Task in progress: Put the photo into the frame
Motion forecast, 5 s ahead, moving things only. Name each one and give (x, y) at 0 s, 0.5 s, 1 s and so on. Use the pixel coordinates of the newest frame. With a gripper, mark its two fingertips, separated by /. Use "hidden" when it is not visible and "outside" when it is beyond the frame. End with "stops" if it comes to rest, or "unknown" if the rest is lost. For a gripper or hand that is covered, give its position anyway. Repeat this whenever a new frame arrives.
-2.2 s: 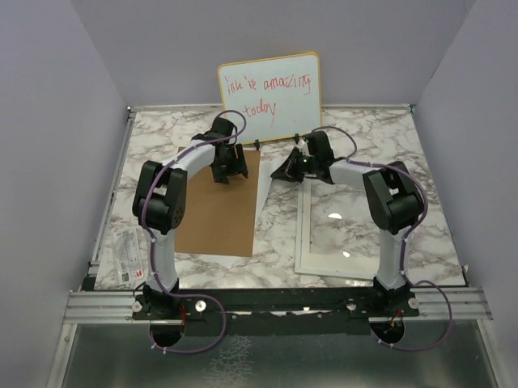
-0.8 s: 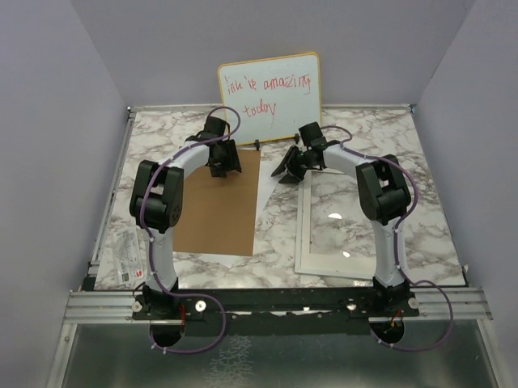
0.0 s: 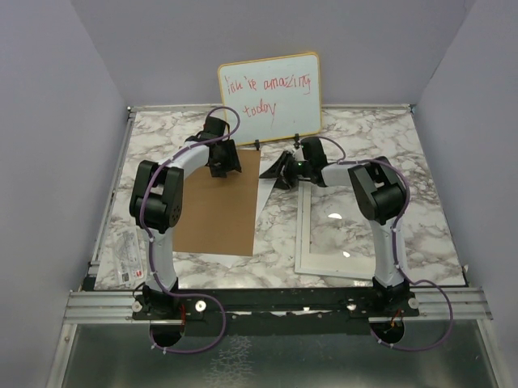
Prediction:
photo print: (212, 200) (212, 200) (214, 198) (213, 198) (213, 198) (213, 198) (213, 198) (214, 198) (216, 196) (229, 187) (245, 176)
brown backing board: (214, 200) (214, 200) (209, 198) (205, 196) stops
robot's left gripper: (227, 176)/(240, 171) (224, 176)/(244, 169) (214, 174)/(238, 166) (229, 177)/(252, 174) (252, 175)/(270, 176) (259, 179)/(274, 179) (259, 176)/(260, 176) (260, 174)/(260, 174) (261, 171)/(262, 171) (264, 159)/(265, 159) (265, 143)/(265, 143)
robot's right gripper: (261, 178)/(265, 184) (264, 179)/(264, 179) (260, 162)/(260, 162) (262, 163)/(262, 163) (262, 162)/(262, 162) (262, 164)/(262, 164) (262, 164)/(262, 164) (264, 160)/(270, 167) (280, 142)/(287, 151) (287, 154)/(295, 162) (291, 152)/(300, 161)

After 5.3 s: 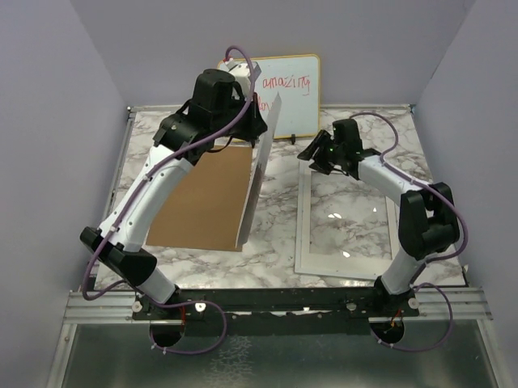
photo print: (256, 168) (253, 157) (236, 150) (238, 154) (240, 155) (240, 157) (240, 157) (243, 158) (246, 161) (247, 165) (249, 171)
white picture frame: (346, 217) (346, 217) (346, 217) (346, 217) (346, 217) (346, 217) (339, 217) (328, 217) stops
robot's left gripper: (267, 127)/(267, 127) (249, 114)/(249, 114) (233, 109)/(233, 109) (232, 112)/(232, 112) (231, 115)/(231, 115) (232, 115)/(232, 115) (232, 116)/(233, 116) (235, 117)/(235, 116) (235, 117)/(235, 117) (233, 116)/(234, 116) (233, 121)/(233, 121)
robot's right gripper: (299, 157)/(310, 165) (306, 180)/(312, 184) (300, 188)/(304, 190) (298, 189)/(301, 190) (299, 187)/(303, 190) (302, 189)/(305, 190) (295, 191)/(296, 192) (274, 190)/(276, 191) (285, 151)/(297, 155) (248, 158)/(265, 155) (243, 153)/(249, 151)

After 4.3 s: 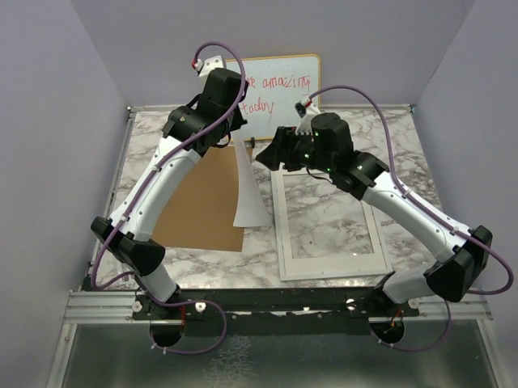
photo print: (247, 165) (248, 166) (253, 179) (274, 194) (312, 204) (316, 207) (320, 209) (324, 212) (325, 212) (326, 214) (327, 216)
robot's left gripper: (234, 117)/(234, 116) (233, 118)/(233, 118) (226, 125)/(242, 119) (222, 130)/(252, 120) (232, 154)/(261, 147) (242, 166)/(269, 161) (246, 173)/(273, 169) (248, 173)/(274, 169) (250, 172)/(276, 169) (251, 176)/(277, 174) (255, 183)/(280, 181)
robot's right gripper: (259, 156)/(275, 155) (241, 159)/(257, 154) (251, 154)/(251, 154) (302, 170)/(302, 170) (345, 185)/(345, 185) (355, 190)/(355, 190) (351, 196)/(351, 196) (358, 201)/(358, 201) (360, 201)/(360, 201) (350, 199)/(366, 194) (359, 180)/(383, 183)

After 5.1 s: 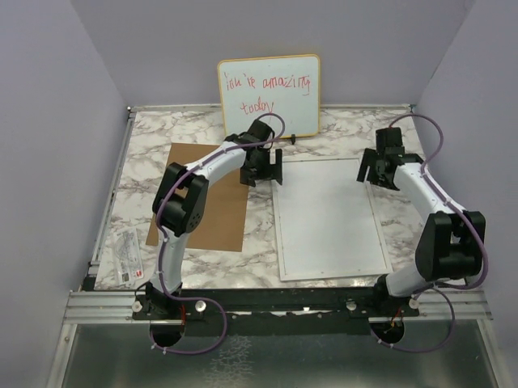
photo print: (327, 217) (326, 217) (310, 205) stops
brown backing board: (203, 196) (203, 196) (203, 196) (203, 196) (203, 196) (203, 196) (203, 196) (203, 196) (202, 198) (200, 189) (220, 195)
white picture frame: (326, 217) (325, 217) (310, 205) stops
robot's left gripper: (257, 185)/(281, 183) (263, 190)/(287, 186) (259, 177)/(280, 170) (236, 166)/(258, 157) (162, 147)/(187, 139) (154, 170)/(176, 162) (156, 172)/(171, 163) (164, 175)/(175, 167) (165, 176)/(174, 169) (165, 177)/(174, 170) (186, 180)/(196, 176)
robot's right gripper: (364, 180)/(388, 186) (358, 197)/(375, 210) (345, 186)/(359, 200) (357, 155)/(372, 169) (262, 155)/(273, 163) (237, 174)/(249, 182) (238, 183)/(251, 190) (236, 185)/(248, 193) (233, 189)/(245, 196) (225, 163)/(235, 170) (254, 174)/(264, 182)

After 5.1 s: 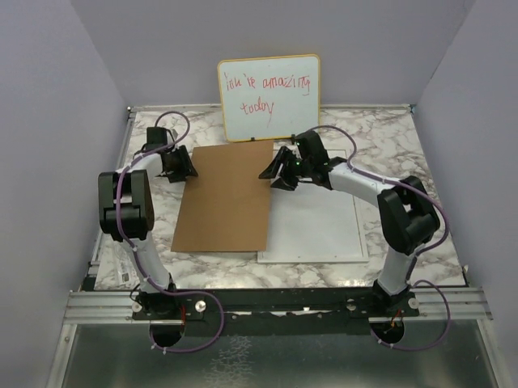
brown backing board: (226, 197) (239, 205) (248, 209) (248, 206) (247, 204) (262, 199) (303, 192) (325, 191) (318, 195) (311, 197) (308, 200)
robot's left gripper: (189, 182)/(199, 177) (203, 190)/(213, 185) (204, 191)/(217, 185) (204, 191)/(220, 184) (202, 191)/(216, 185) (206, 193)/(224, 184) (218, 198)/(238, 188) (236, 196)/(256, 188) (251, 191)/(263, 186) stops
robot's right gripper: (259, 177)/(269, 185) (280, 190)/(291, 197) (288, 192)/(300, 200) (281, 195)/(291, 200) (271, 186)/(279, 190) (275, 179)/(275, 179) (327, 173)/(327, 173) (350, 170)/(350, 170) (345, 177)/(345, 177) (336, 178)/(336, 178) (333, 181)/(335, 186)

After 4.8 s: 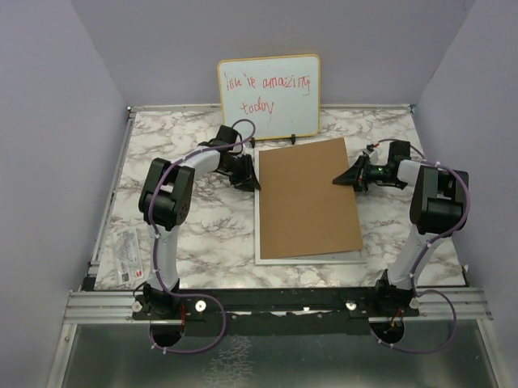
brown backing board: (308, 199) (308, 201) (308, 201) (307, 203) (298, 202) (284, 203) (281, 203) (279, 204) (276, 209) stops
white picture frame: (307, 205) (307, 205) (307, 205) (306, 205) (297, 204) (283, 204) (279, 205) (279, 206) (275, 211) stops
robot's left gripper: (255, 190)/(260, 188) (254, 190)/(261, 187) (253, 190)/(265, 185) (251, 189)/(268, 183) (250, 189)/(266, 183) (227, 188)/(246, 181) (227, 188)/(245, 182) (228, 189)/(246, 182) (229, 189)/(246, 180) (228, 188)/(247, 180) (229, 190)/(243, 185)
robot's right gripper: (334, 182)/(334, 184) (333, 177)/(340, 187) (340, 178)/(351, 187) (347, 184)/(362, 194) (336, 192)/(349, 203) (321, 191)/(334, 199) (321, 191)/(330, 197) (315, 197)/(324, 204) (313, 210)/(322, 217) (322, 203)/(336, 211) (316, 191)/(328, 199)

